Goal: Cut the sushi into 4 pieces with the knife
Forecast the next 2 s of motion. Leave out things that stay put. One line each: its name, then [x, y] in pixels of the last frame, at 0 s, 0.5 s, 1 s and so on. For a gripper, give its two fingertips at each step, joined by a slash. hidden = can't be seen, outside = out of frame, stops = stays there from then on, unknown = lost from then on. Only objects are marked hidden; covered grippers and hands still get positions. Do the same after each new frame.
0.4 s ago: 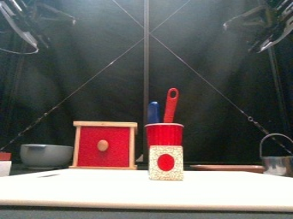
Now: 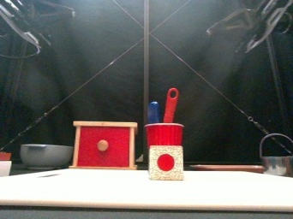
left gripper: [74, 11]/[74, 15] [88, 32]/[88, 36] [84, 35]/[94, 50] [83, 36]/[94, 52] [79, 41]/[91, 57]
right gripper: [207, 31]/[209, 34] [178, 50]/[179, 53] [168, 85]/[167, 86] [172, 100]/[167, 102] [172, 108]/[168, 108]

